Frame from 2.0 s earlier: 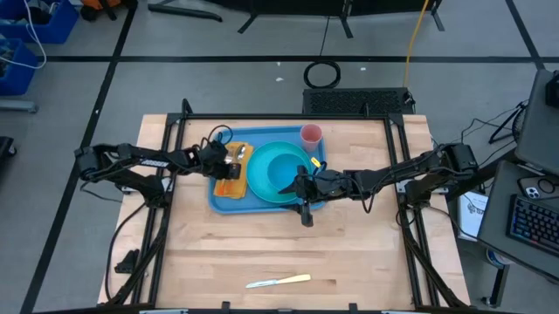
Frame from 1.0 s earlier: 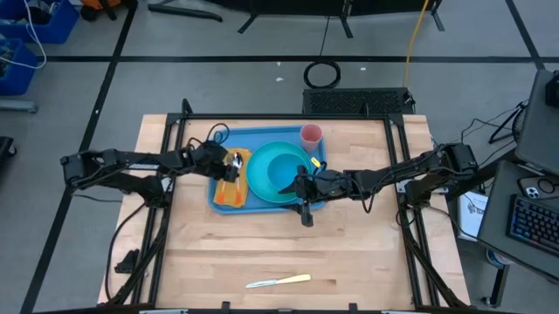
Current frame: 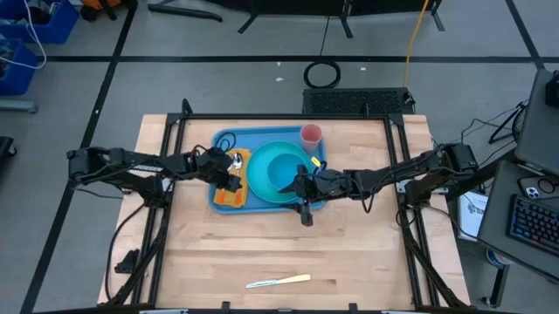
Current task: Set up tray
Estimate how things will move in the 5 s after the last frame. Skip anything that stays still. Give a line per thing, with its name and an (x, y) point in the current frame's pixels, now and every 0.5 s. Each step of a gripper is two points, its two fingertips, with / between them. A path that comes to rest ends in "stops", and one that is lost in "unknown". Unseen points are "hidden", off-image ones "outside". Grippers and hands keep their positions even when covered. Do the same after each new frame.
robot's left gripper: (241, 186)/(241, 186) (243, 190)/(243, 190) (239, 192)/(240, 192) (247, 188)/(247, 188) (247, 180)/(248, 181) (243, 197)/(244, 200) (230, 202)/(231, 205) (225, 203)/(226, 205) (223, 197)/(224, 199) (227, 190)/(229, 192) (234, 186)/(235, 188)
robot's right gripper: (279, 205)/(278, 193) (279, 205)/(278, 193) (279, 205)/(278, 193) (279, 208)/(278, 196) (280, 213)/(278, 201) (272, 206)/(272, 206) (248, 203)/(248, 203) (240, 197)/(240, 197) (235, 192)/(235, 192) (239, 194)/(239, 194) (239, 196)/(239, 196)

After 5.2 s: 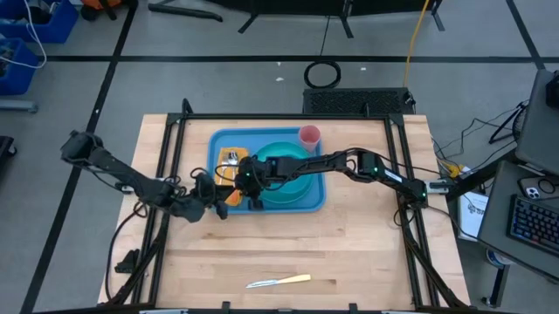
robot's left gripper: (234, 187)/(235, 188) (228, 194)/(230, 195) (229, 192)/(230, 193) (233, 197)/(235, 198) (231, 199)/(232, 199) (231, 201)/(232, 201) (235, 203)/(235, 203) (231, 201)/(231, 201) (228, 198)/(228, 198) (223, 198)/(223, 198) (222, 196)/(223, 196)

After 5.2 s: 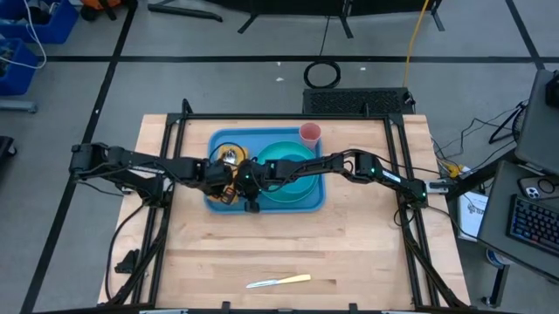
robot's left gripper: (222, 189)/(222, 189) (233, 190)/(233, 190) (232, 193)/(232, 193) (231, 194)/(231, 194) (229, 195)/(229, 195) (226, 193)/(227, 194) (236, 193)/(236, 194) (242, 197)/(242, 198) (238, 206)/(238, 206) (233, 203)/(234, 204) (233, 203)/(234, 204)
robot's right gripper: (244, 196)/(244, 196) (244, 195)/(244, 195) (243, 195)/(243, 195) (243, 195)/(243, 195) (243, 195)/(243, 195) (243, 195)/(243, 195) (242, 194)/(242, 194) (243, 195)/(243, 193) (262, 211)/(260, 204) (297, 238)/(294, 231) (297, 262)/(293, 251)

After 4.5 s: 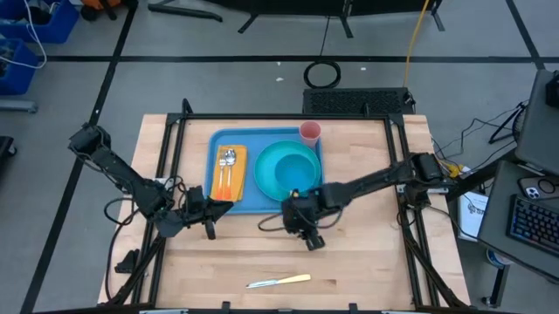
knife with cream handle: (279, 281) (279, 281) (279, 281) (279, 281) (279, 281) (274, 281) (269, 281) (261, 290) (258, 293) (253, 276) (247, 260)
robot's left gripper: (233, 203)/(234, 204) (233, 203)/(234, 204) (233, 203)/(234, 204) (234, 208)/(235, 210) (235, 211)/(235, 212) (235, 211)/(235, 211) (234, 210)/(235, 212) (235, 226)/(235, 229) (227, 233)/(226, 236) (233, 231)/(230, 241) (229, 240)/(224, 254)
robot's right gripper: (297, 238)/(294, 231) (297, 262)/(293, 251) (299, 275)/(295, 262) (296, 285)/(293, 272) (298, 283)/(295, 271) (299, 276)/(298, 272) (288, 276)/(288, 272) (277, 285)/(275, 281) (274, 287)/(271, 283) (268, 265)/(264, 261) (264, 253)/(260, 250)

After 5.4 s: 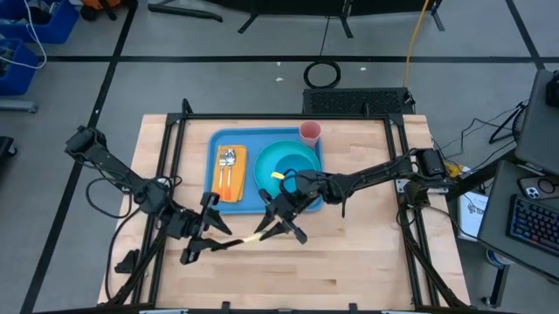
knife with cream handle: (239, 242) (236, 234) (236, 235) (234, 233) (233, 220) (231, 211) (230, 201) (230, 192) (232, 183) (232, 179) (232, 177)
robot's left gripper: (231, 236)/(225, 250) (230, 234)/(225, 248) (229, 240)/(228, 241) (231, 236)/(231, 236) (236, 221)/(236, 221) (237, 209)/(236, 210) (232, 197)/(232, 197) (226, 182)/(226, 183) (218, 169)/(218, 170) (212, 166)/(212, 167) (213, 166)/(213, 167)
robot's right gripper: (259, 239)/(256, 235) (256, 233)/(254, 230) (257, 236)/(255, 232) (253, 235)/(248, 223) (253, 233)/(250, 217) (256, 232)/(253, 217) (259, 220)/(260, 206) (267, 209)/(270, 197) (262, 212)/(265, 198) (263, 203)/(268, 193) (258, 197)/(264, 186)

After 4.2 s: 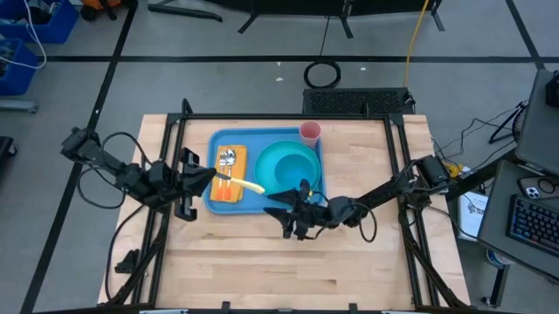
knife with cream handle: (232, 180) (232, 178) (232, 176) (233, 176) (233, 176) (233, 176) (233, 177) (233, 179) (237, 171) (245, 152) (247, 148)
robot's left gripper: (215, 170)/(215, 170) (213, 166)/(213, 166) (213, 167)/(213, 168) (214, 166)/(214, 166) (216, 168)/(216, 168) (217, 168)/(217, 168) (219, 166)/(219, 168) (223, 171)/(223, 173) (231, 180)/(231, 184) (232, 198)/(232, 202) (228, 202)/(229, 206)
robot's right gripper: (264, 208)/(268, 197) (259, 201)/(265, 190) (257, 194)/(263, 183) (258, 192)/(264, 183) (259, 190)/(262, 185) (260, 190)/(262, 186) (261, 186)/(264, 182) (261, 185)/(263, 182) (262, 181)/(265, 177) (269, 171)/(272, 167) (271, 162)/(274, 159)

